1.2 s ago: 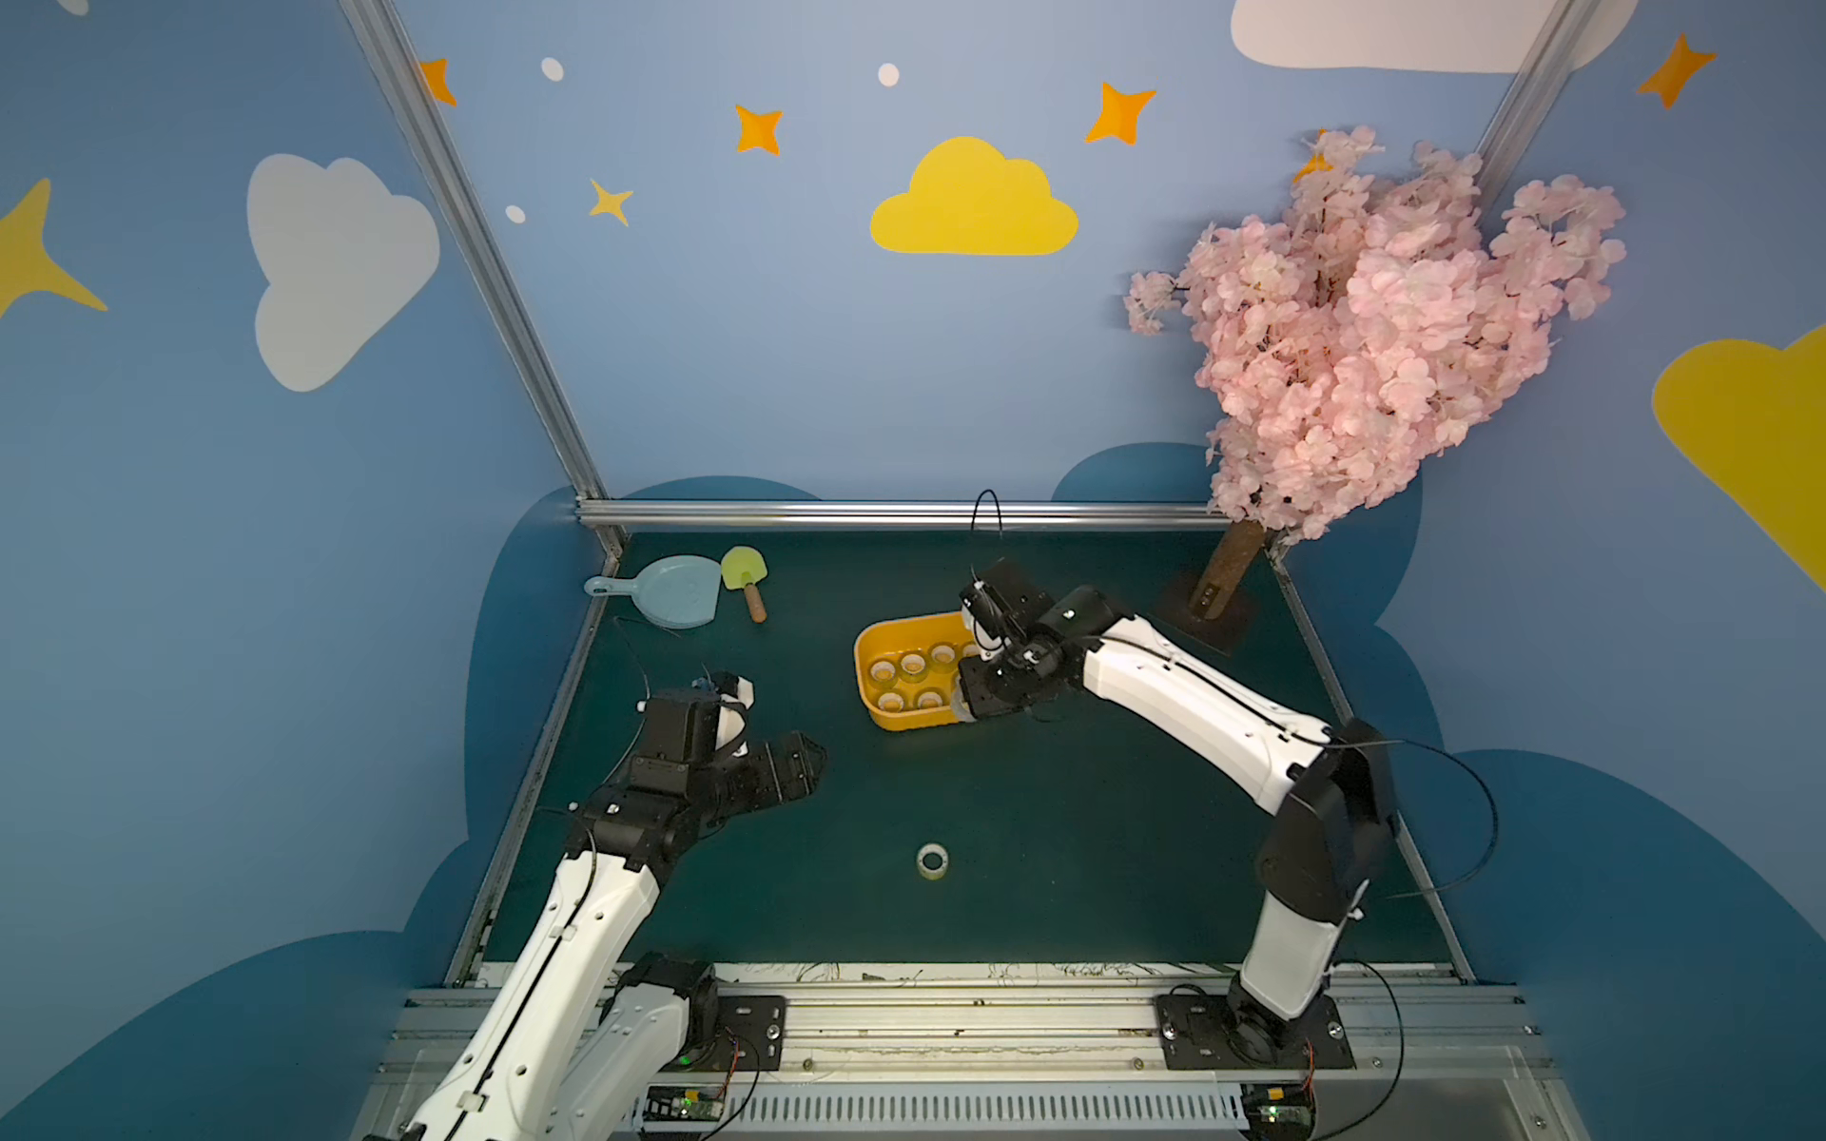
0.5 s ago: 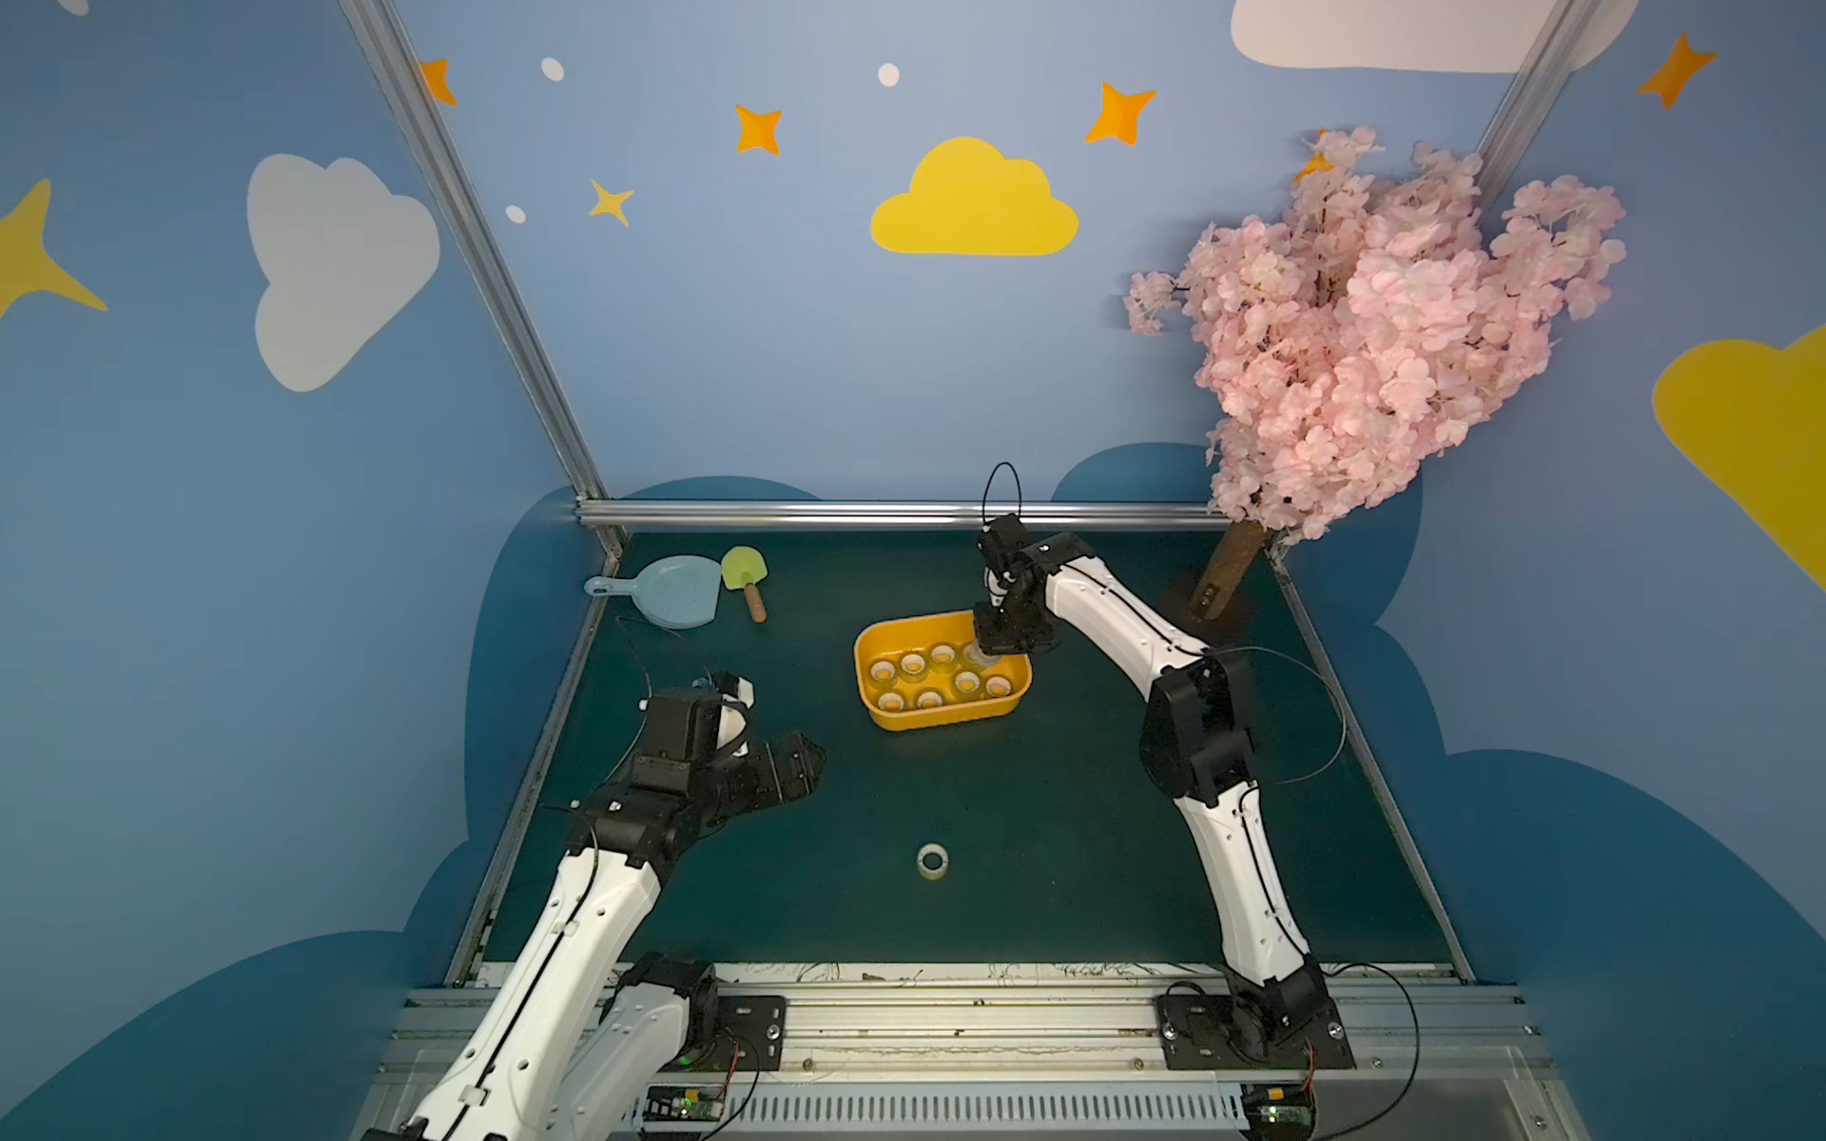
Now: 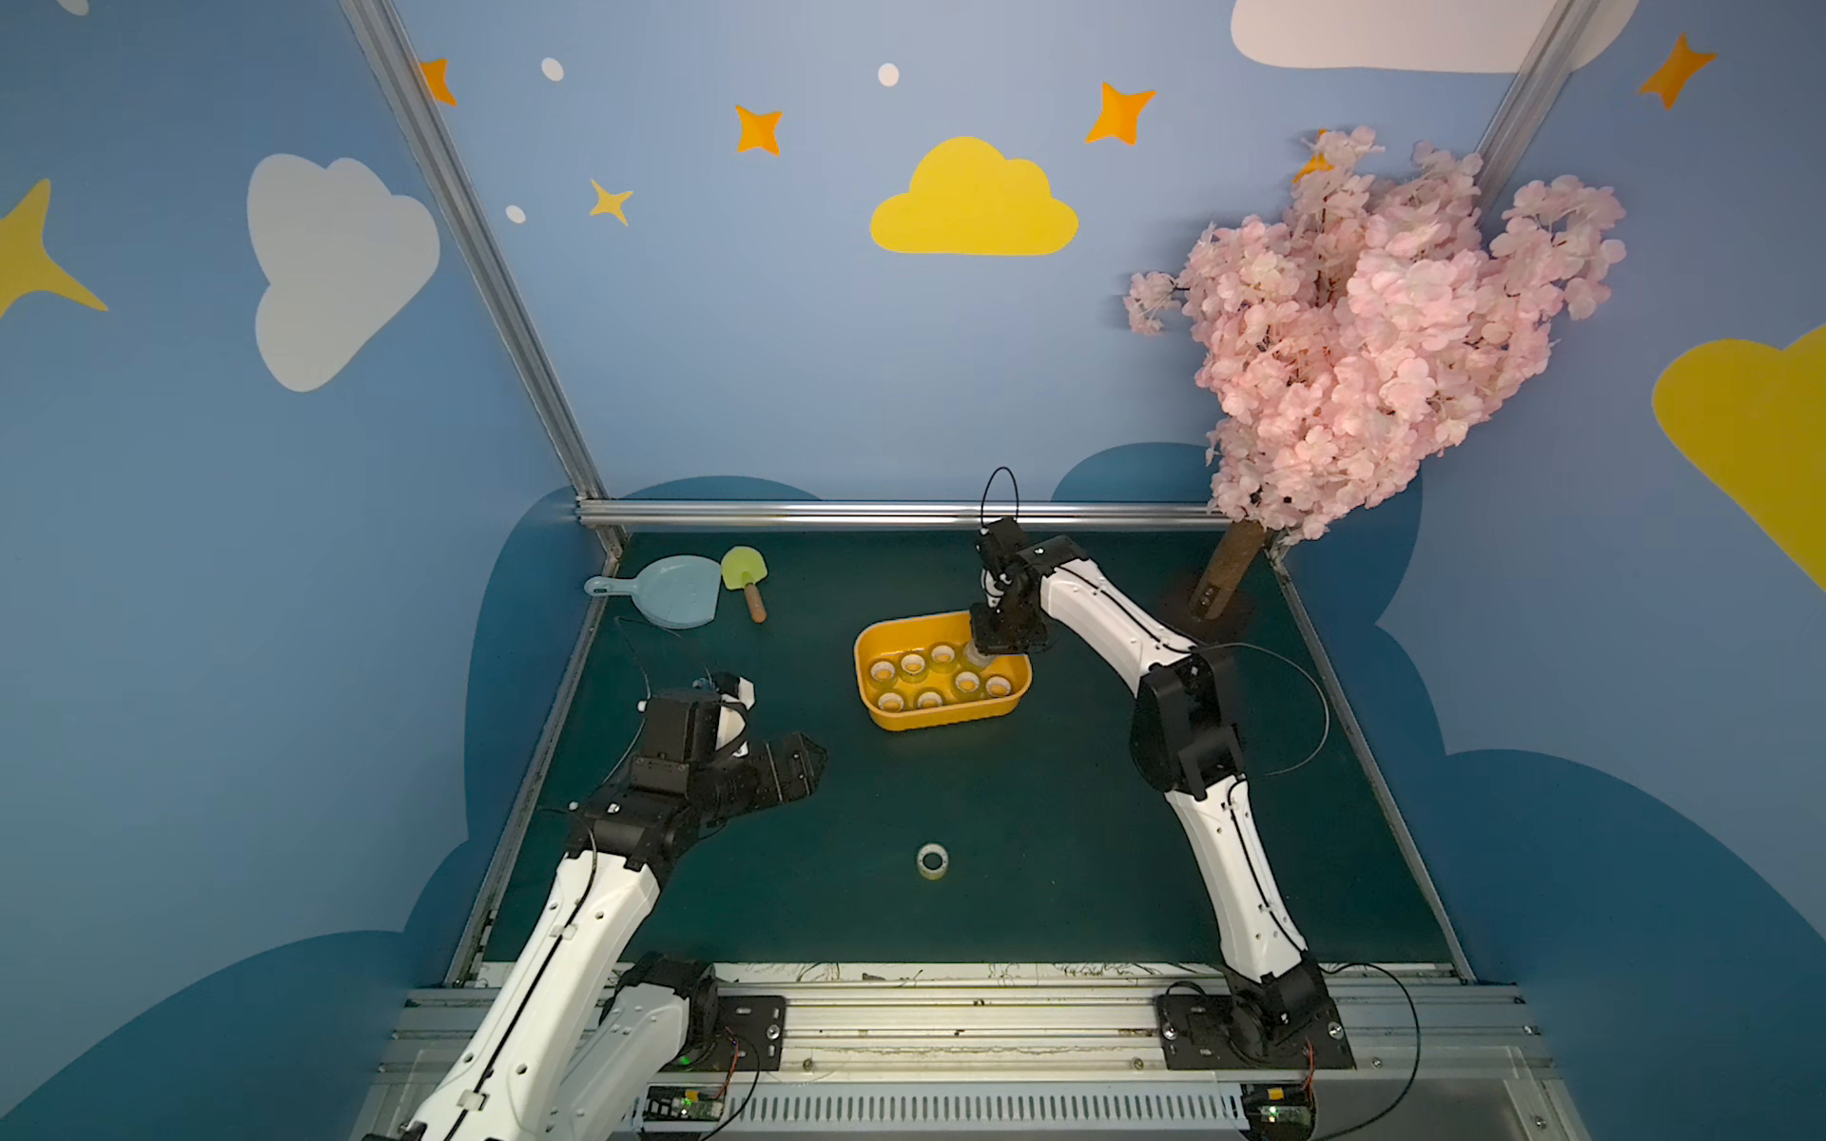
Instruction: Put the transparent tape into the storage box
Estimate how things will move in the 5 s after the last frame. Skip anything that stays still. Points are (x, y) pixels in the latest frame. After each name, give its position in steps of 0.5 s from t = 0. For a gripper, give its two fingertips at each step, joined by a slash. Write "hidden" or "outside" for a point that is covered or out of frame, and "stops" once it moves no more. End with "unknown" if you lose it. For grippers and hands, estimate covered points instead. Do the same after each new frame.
yellowish clear tape roll: (933, 861) (933, 861) (933, 861) (933, 861) (933, 861) (933, 861) (933, 861) (935, 859) (933, 783) (917, 687) (892, 670)
right gripper: (984, 659)/(973, 642) (982, 654)/(970, 635) (1002, 671)/(993, 649) (996, 802)/(989, 779) (969, 856)/(963, 835) (949, 874)/(939, 846) (939, 875)/(926, 846) (943, 871)/(929, 847) (944, 797)/(932, 772) (926, 697)/(919, 673) (903, 676)/(898, 656)

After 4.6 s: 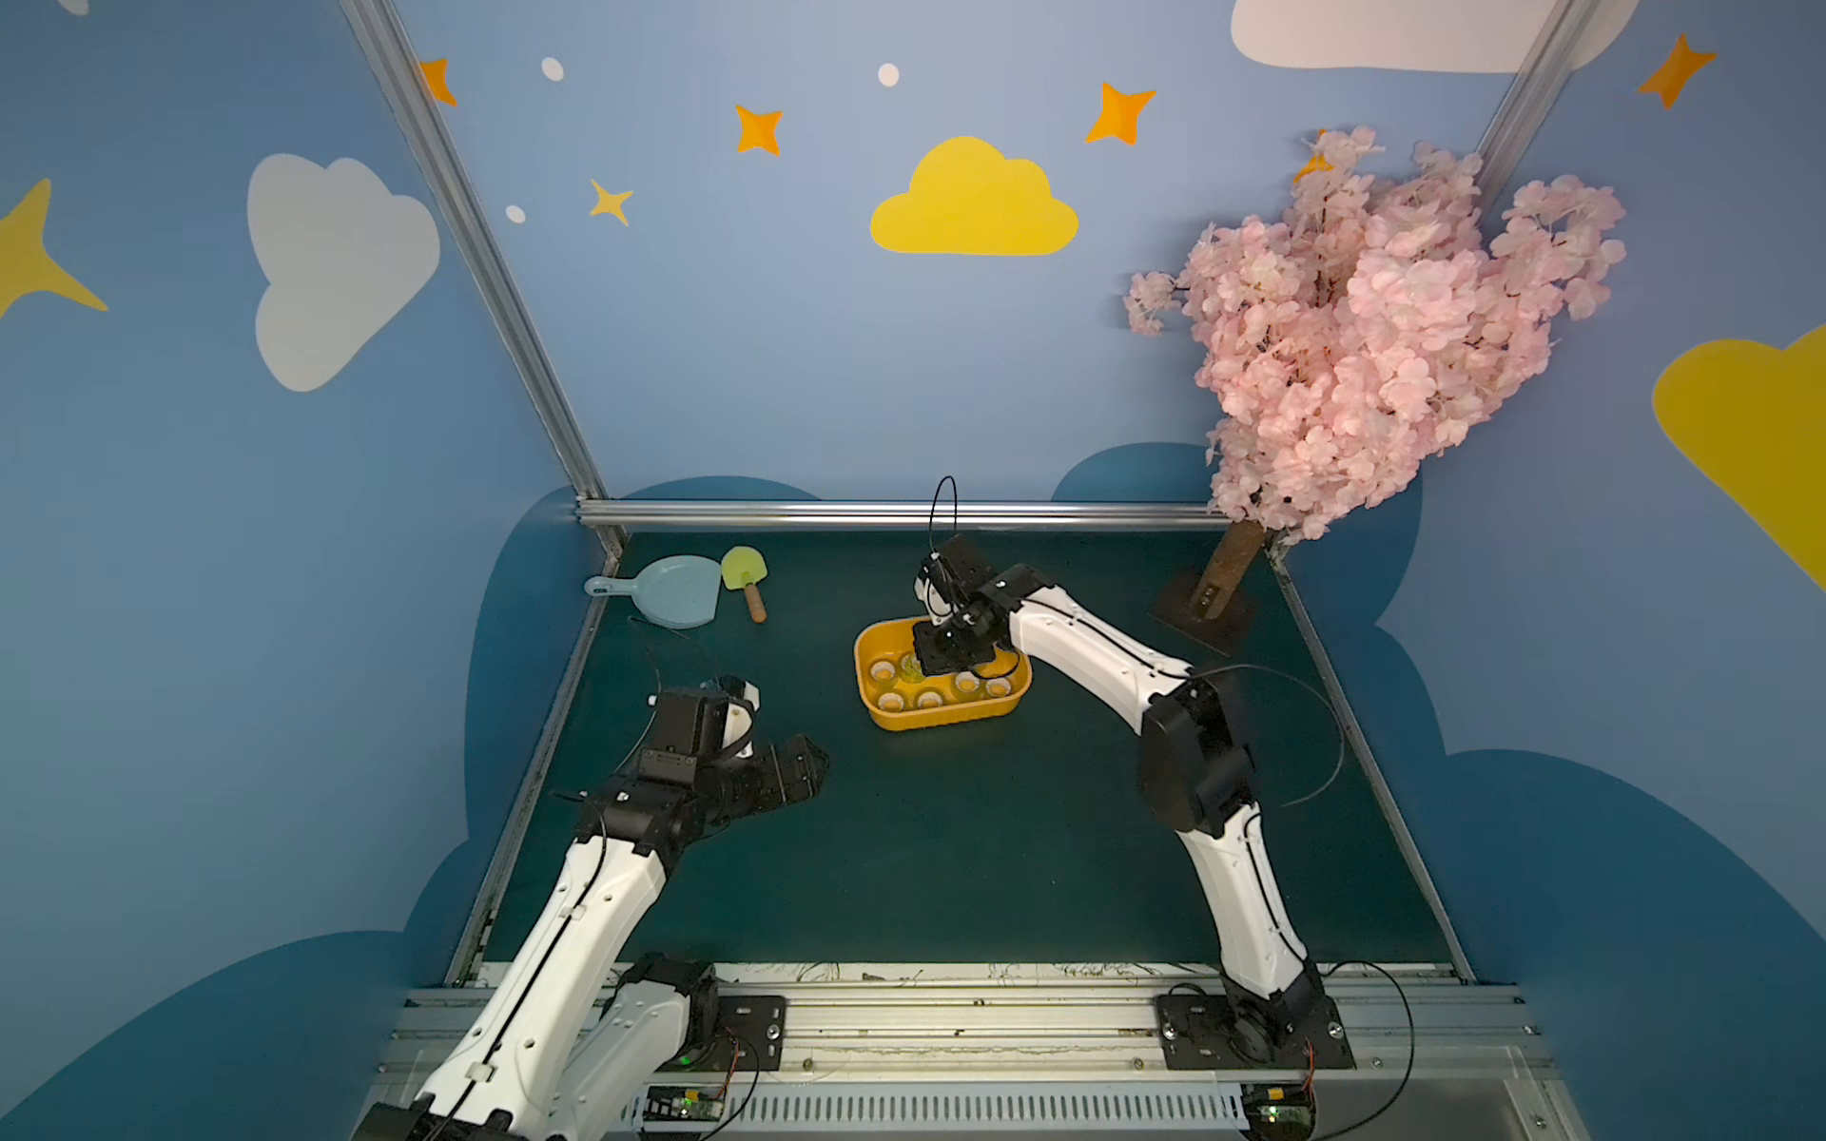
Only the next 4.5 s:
left gripper: (819, 784)/(816, 753) (819, 784)/(816, 753) (816, 784)/(813, 753) (788, 773)/(781, 738) (766, 762)/(755, 726) (767, 759)/(761, 725) (771, 745)/(768, 712) stops
right gripper: (922, 676)/(916, 653) (899, 676)/(893, 656) (904, 679)/(899, 656) (978, 678)/(974, 650) (1096, 747)/(1099, 713) (1139, 752)/(1143, 720) (1155, 749)/(1154, 718) stops

